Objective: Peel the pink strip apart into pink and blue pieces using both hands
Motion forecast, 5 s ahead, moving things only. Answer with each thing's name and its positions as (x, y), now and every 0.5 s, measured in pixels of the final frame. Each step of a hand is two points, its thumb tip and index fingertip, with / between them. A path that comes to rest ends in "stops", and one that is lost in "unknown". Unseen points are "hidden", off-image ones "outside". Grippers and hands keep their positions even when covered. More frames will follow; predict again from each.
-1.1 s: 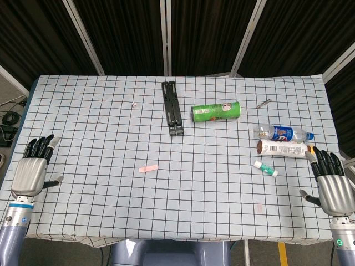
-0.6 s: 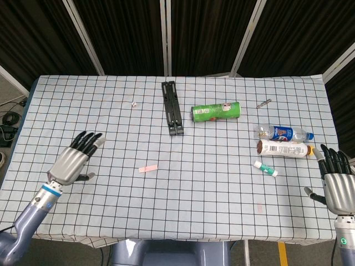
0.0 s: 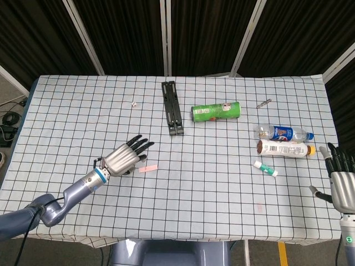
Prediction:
pink paper strip: (148, 168) (148, 168) (148, 168) (149, 168) (153, 161) (167, 150) (186, 148) (189, 149) (194, 150) (197, 150) (200, 151)
left robot hand: (135, 167)/(144, 161) (141, 167)/(148, 163) (145, 167)/(150, 162) (144, 167)/(148, 164) (148, 159)/(150, 157) (162, 147)/(164, 146) (183, 144)/(185, 142) (185, 144)/(186, 142) (190, 145)/(191, 144) (193, 146)/(194, 144) (195, 146)/(196, 145)
right robot hand: (310, 187)/(321, 147) (312, 186)/(323, 147) (312, 186)/(323, 147) (312, 186)/(323, 147) (296, 183)/(304, 144) (255, 173)/(258, 140) (208, 165)/(209, 142) (201, 162)/(203, 144) (200, 160)/(201, 146) (201, 158)/(202, 148) (202, 156)/(203, 150)

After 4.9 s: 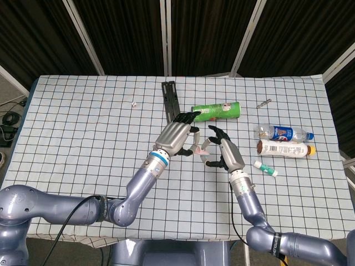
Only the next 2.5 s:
pink paper strip: (200, 151) (197, 150) (197, 147) (195, 142) (148, 142) (135, 147)
blue paper strip: hidden hidden hidden (208, 157) (212, 164) (196, 168)
left robot hand: (195, 146)/(196, 145) (194, 146)/(195, 144) (193, 144)/(194, 142) (191, 140)/(192, 138) (144, 141)/(145, 140) (105, 156)/(106, 115)
right robot hand: (202, 156)/(202, 149) (204, 154)/(204, 151) (205, 155)/(205, 153) (210, 158)/(210, 156) (214, 165)/(214, 162) (224, 172)/(224, 136)

